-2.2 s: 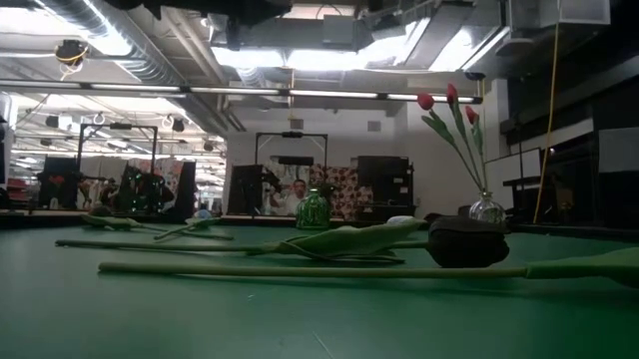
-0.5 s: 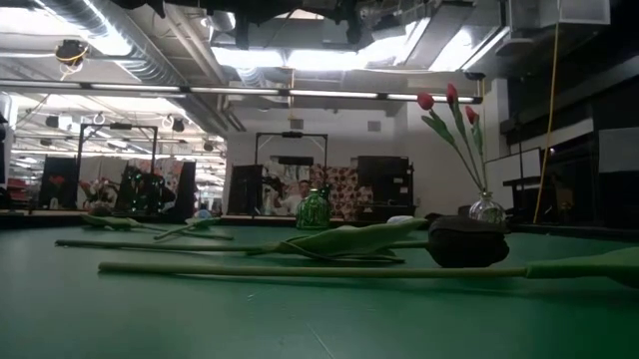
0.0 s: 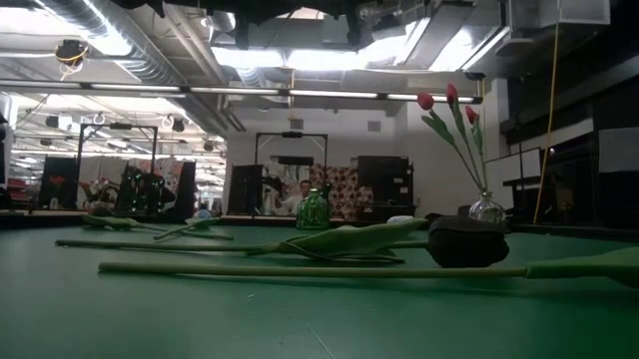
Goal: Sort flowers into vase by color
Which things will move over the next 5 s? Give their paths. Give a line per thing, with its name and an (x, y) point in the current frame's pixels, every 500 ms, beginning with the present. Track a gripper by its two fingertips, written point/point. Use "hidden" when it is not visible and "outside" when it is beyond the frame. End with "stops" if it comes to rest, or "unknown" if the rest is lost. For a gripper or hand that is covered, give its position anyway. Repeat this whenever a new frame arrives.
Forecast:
black tulip: (302, 6) (308, 17) (314, 27) (319, 38) (329, 73) (330, 89) (327, 103) (326, 122) (326, 136) (321, 134) (313, 132)
robot's left gripper: (302, 2)/(302, 2) (301, 14)/(303, 8) (267, 28)/(275, 15) (254, 45)/(261, 33) stops
robot's right gripper: outside/(297, 1) (298, 2)/(298, 2) (316, 28)/(316, 28) (314, 69)/(314, 69) (324, 95)/(324, 95) (320, 109)/(320, 109) (320, 125)/(320, 125) (317, 147)/(317, 147) (319, 156)/(320, 157) (315, 155)/(319, 157) (310, 148)/(319, 153)

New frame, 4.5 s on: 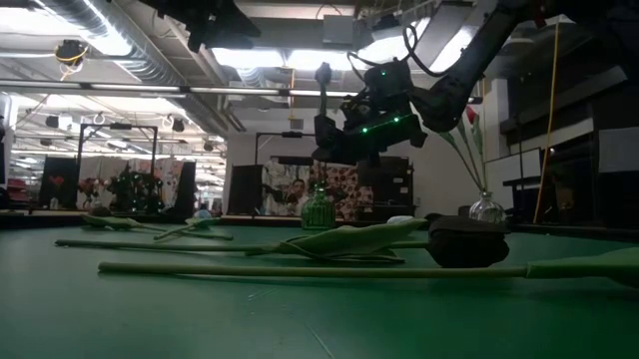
black tulip: (321, 134) (313, 132) (303, 131) (291, 130) (280, 129) stops
robot's left gripper: (254, 45)/(260, 35) (254, 45)/(260, 35) (248, 57)/(255, 49) (247, 58)/(254, 50) (247, 58)/(254, 50) (236, 52)/(237, 41) (202, 69)/(198, 51) (126, 116)/(122, 104) (152, 174)/(141, 171) (157, 200)/(141, 198) (146, 229)/(128, 228)
robot's right gripper: (315, 155)/(319, 157) (310, 148)/(319, 153) (297, 135)/(311, 141) (289, 135)/(305, 141) (287, 139)/(300, 145) (309, 101)/(319, 108) (342, 57)/(352, 66) (360, 46)/(369, 56) (364, 51)/(372, 60) (369, 57)/(375, 66) (370, 60)/(377, 68)

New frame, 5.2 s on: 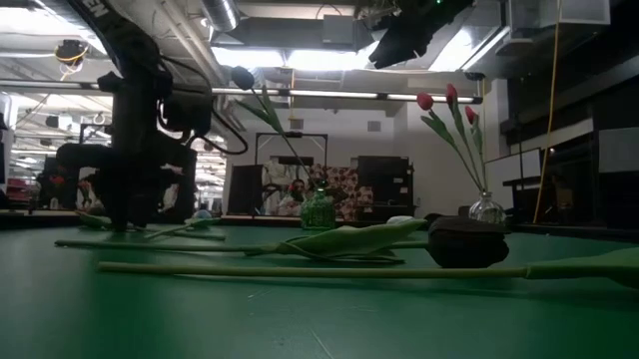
black tulip: (138, 225) (135, 220) (155, 196) (183, 144) (207, 83) (222, 35) (252, 16) (293, 8) (313, 9) (325, 9) (327, 9)
light blue tulip: (185, 225) (193, 222) (224, 204) (240, 215) (247, 226) stops
robot's left gripper: (135, 236)/(118, 237) (133, 229)/(132, 229) (169, 195)/(169, 195) (195, 141)/(194, 141) (224, 91)/(223, 91) (240, 56)/(239, 57) (279, 19)/(278, 21) (314, 12)/(314, 13) outside/(327, 0) outside outside
robot's right gripper: (370, 60)/(377, 68) (370, 59)/(377, 68) (371, 50)/(378, 59) (371, 45)/(377, 56) (368, 22)/(371, 45) outside/(370, 26) outside/(352, 11) outside/(342, 14) outside/(343, 15) outside/(338, 24) outside/(340, 10)

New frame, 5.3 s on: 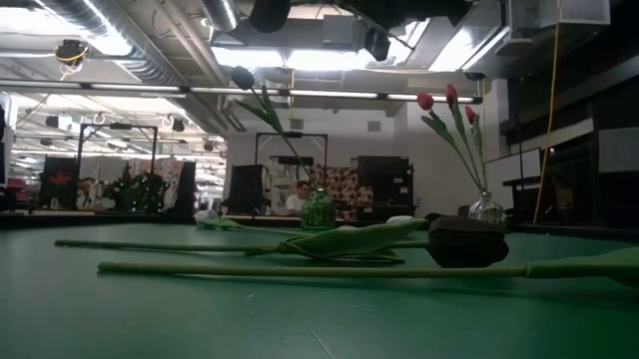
black tulip: (327, 10) (339, 14) (333, 7) (331, 29) (335, 80) (332, 102) (331, 119) (329, 137) (332, 139) (334, 142) (336, 145)
robot's left gripper: outside outside outside outside (239, 4)/outside (238, 11)/outside (238, 16)/(249, 6) (238, 16)/(249, 6) (238, 17)/(249, 6) (238, 17)/(250, 7) (238, 22)/(250, 13)
robot's right gripper: (341, 3)/(341, 6) (336, 8)/(335, 8) (331, 21)/(331, 21) (331, 35)/(331, 35) (336, 84)/(336, 84) (331, 109)/(331, 109) (329, 128)/(329, 128) (328, 140)/(329, 141) (328, 148)/(329, 149) (324, 148)/(333, 153) (323, 153)/(335, 159)

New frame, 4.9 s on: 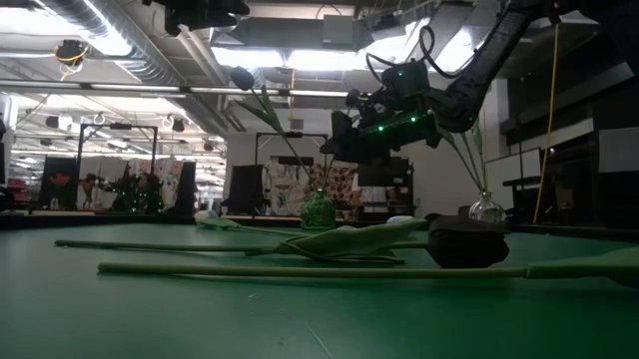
black tulip: (319, 243) (319, 243) (319, 243) (319, 243) (320, 243) (322, 243) (327, 214) (337, 140) hidden hidden hidden
robot's left gripper: (238, 20)/(250, 11) (249, 39)/(255, 30) (251, 91)/(241, 72) (250, 99)/(222, 79) (246, 211)/(213, 208) (242, 262)/(214, 269) (239, 260)/(238, 261) (283, 158)/(282, 157) (295, 30)/(295, 29) outside outside
robot's right gripper: (322, 149)/(335, 156) (331, 149)/(344, 154) (368, 126)/(379, 132) (371, 123)/(382, 130) (370, 123)/(381, 131) (370, 124)/(382, 133) (369, 122)/(380, 131) (370, 80)/(379, 93) outside outside outside

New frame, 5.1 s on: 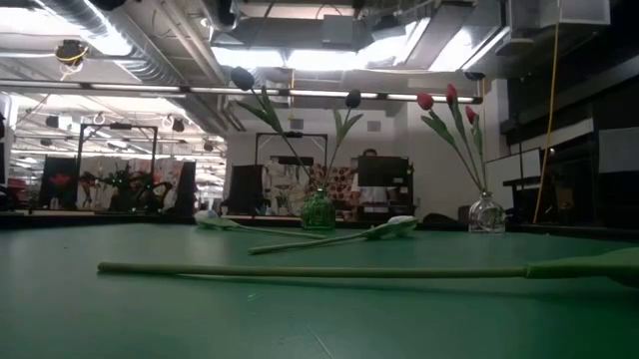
black tulip: hidden hidden (324, 2) (322, 3) (319, 4) (316, 4) (311, 5) (316, 3) (322, 16) (327, 33) (332, 50)
robot's right gripper: outside outside outside outside outside outside outside/(282, 8) outside outside (295, 18)/(295, 18) (318, 80)/(318, 80)

